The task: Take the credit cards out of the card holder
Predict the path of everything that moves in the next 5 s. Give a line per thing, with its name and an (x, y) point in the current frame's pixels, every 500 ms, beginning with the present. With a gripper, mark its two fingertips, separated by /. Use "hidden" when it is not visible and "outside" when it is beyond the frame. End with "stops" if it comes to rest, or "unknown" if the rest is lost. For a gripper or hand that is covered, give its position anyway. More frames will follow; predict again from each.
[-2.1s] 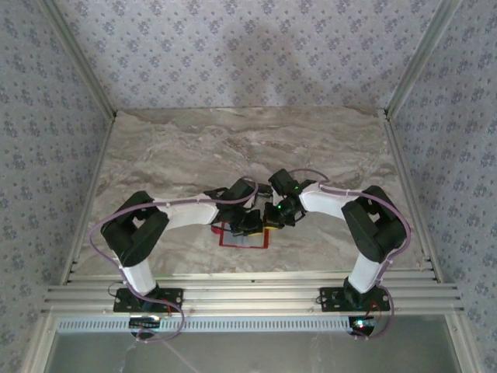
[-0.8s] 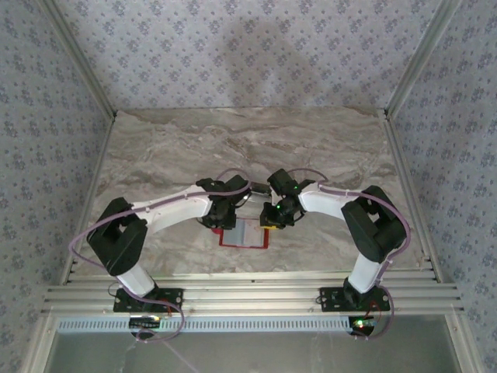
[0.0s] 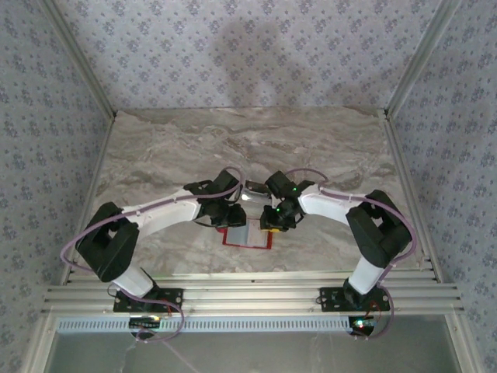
pale pink credit card: (257, 233) (257, 233) (257, 233) (257, 233) (256, 233) (255, 233) (255, 230) (255, 228) (255, 227) (253, 225) (247, 222)
robot's left gripper: (236, 224)/(243, 223) (240, 227)/(246, 227) (247, 231)/(252, 230) (247, 232)/(250, 232) (247, 233)/(252, 232) (244, 232)/(248, 232) (239, 231)/(241, 231) (240, 225)/(245, 224) (243, 227)/(250, 225) (249, 227)/(252, 226) (246, 224)/(247, 224)

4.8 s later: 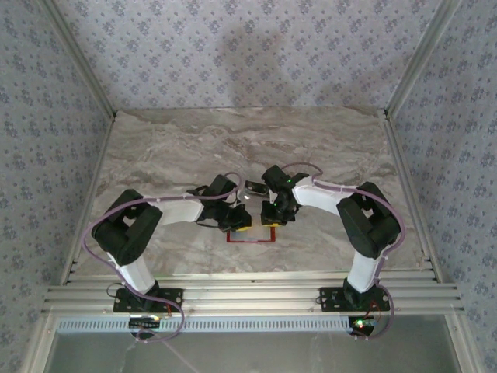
pale pink credit card: (252, 222) (241, 222) (234, 212) (244, 192) (253, 180) (255, 176) (256, 174) (257, 172) (258, 172) (257, 174) (256, 176)
robot's left gripper: (250, 227)/(251, 226) (239, 224)/(240, 224) (231, 221)/(232, 221) (237, 198)/(237, 198) (252, 180)/(252, 181) (258, 175)/(258, 176) (258, 173)/(258, 174) (259, 173)/(259, 173) (261, 166)/(261, 167) (256, 174)/(255, 174) (250, 177)/(250, 179)
robot's right gripper: (266, 225)/(271, 225) (266, 224)/(271, 225) (266, 224)/(272, 225) (279, 214)/(286, 215) (298, 203)/(305, 204) (301, 202)/(308, 204) (301, 206)/(308, 207) stops

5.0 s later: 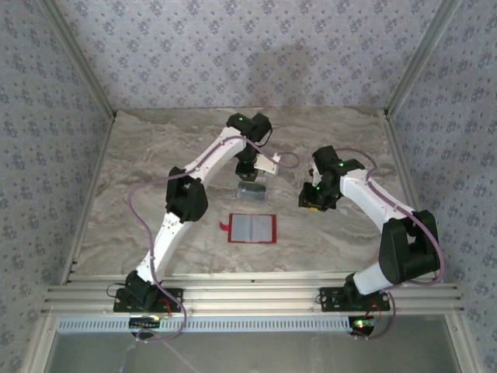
robot's left gripper: (251, 176)/(250, 180) (257, 153)/(257, 161) (256, 152)/(262, 157) (248, 183)/(254, 182) (246, 201)/(252, 200) (261, 226)/(263, 225) (268, 231)/(270, 230) (264, 232)/(268, 231) (255, 232)/(261, 232) (241, 227)/(252, 229) (228, 224)/(239, 226)
robot's right gripper: (302, 206)/(309, 208) (300, 206)/(307, 207) (284, 209)/(290, 210) (274, 220)/(277, 221) stops

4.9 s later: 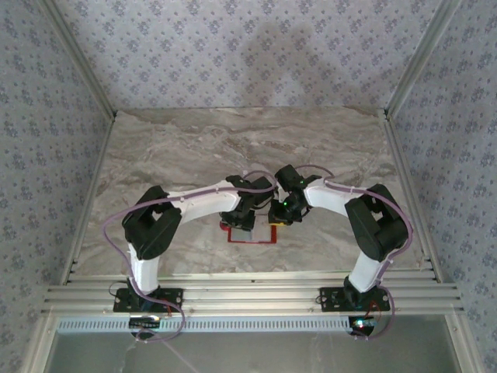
robot's left gripper: (231, 224)/(242, 227) (218, 223)/(227, 223) (247, 223)/(254, 222) (251, 227)/(256, 226) (248, 228)/(253, 227) (247, 228)/(252, 227) (250, 228)/(255, 227) (251, 228)/(255, 227) (253, 228)/(254, 227) stops

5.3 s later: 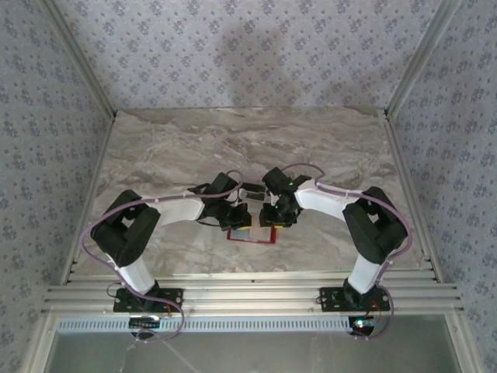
pale pink credit card: (259, 228) (259, 228) (254, 227) (239, 218) (238, 204) (243, 186) (251, 174) (253, 175) stops
robot's left gripper: (251, 226)/(251, 226) (251, 227)/(252, 226) (245, 226)/(246, 226) (232, 220)/(232, 220) (231, 198)/(231, 198) (240, 181)/(240, 182) (251, 167)/(251, 167) (252, 173)/(252, 174) (255, 161)/(254, 167) (256, 157)/(258, 163) (244, 168)/(251, 171)
robot's right gripper: (265, 226)/(275, 226) (268, 227)/(276, 226) (269, 227)/(276, 226) (271, 226)/(280, 226) (285, 207)/(294, 208) (293, 204)/(301, 205) (297, 208)/(306, 209) (299, 209)/(307, 210) (299, 209)/(308, 211) (290, 209)/(298, 210) (279, 215)/(286, 217)

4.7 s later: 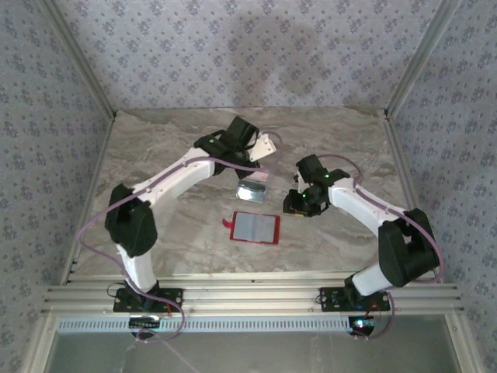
robot's left gripper: (251, 159)/(255, 165) (242, 176)/(250, 177) (244, 194)/(249, 193) (262, 215)/(263, 215) (270, 233)/(271, 232) (266, 233)/(268, 232) (253, 230)/(258, 230) (236, 224)/(245, 225) (225, 221)/(234, 221) (265, 230)/(271, 229) (269, 238)/(275, 237)
robot's right gripper: (286, 211)/(294, 213) (277, 217)/(282, 218) (277, 222)/(278, 222) stops

